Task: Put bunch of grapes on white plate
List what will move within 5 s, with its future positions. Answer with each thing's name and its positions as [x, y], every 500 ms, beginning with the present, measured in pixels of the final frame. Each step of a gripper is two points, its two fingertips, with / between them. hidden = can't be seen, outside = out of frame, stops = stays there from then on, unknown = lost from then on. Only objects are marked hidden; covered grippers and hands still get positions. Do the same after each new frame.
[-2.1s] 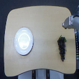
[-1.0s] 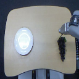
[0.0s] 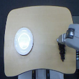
bunch of dark grapes: [62, 47] [62, 47] [62, 47] [62, 47] [62, 47] [61, 47] [61, 45] [60, 43] [58, 40] [48, 39] [36, 41]
grey robot gripper: [60, 43]/[70, 44] [58, 44]/[69, 45] [58, 45]/[68, 46] [58, 47]/[68, 47] [58, 47]/[66, 47] [58, 46]/[64, 47] [58, 45]/[64, 45] [58, 43]/[63, 43] [56, 39]/[61, 40] [46, 39]/[51, 39] [33, 41]/[39, 41]

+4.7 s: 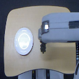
bunch of dark grapes: [43, 40] [32, 42] [23, 41] [21, 41] [20, 41] [20, 42] [20, 42] [21, 43] [22, 43] stops
grey robot gripper: [40, 40]/[46, 40] [29, 42]/[34, 41] [20, 41]/[26, 40] [18, 40]/[24, 40] [17, 40]/[23, 40] [17, 41]/[23, 41] [17, 42]/[23, 41] [17, 42]/[25, 42] [16, 42]/[26, 41] [14, 39]/[26, 38] [13, 32]/[25, 32]

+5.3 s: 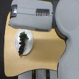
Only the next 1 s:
grey robot gripper: [12, 28]/[25, 28] [17, 28]/[30, 29] [38, 26]/[51, 27]

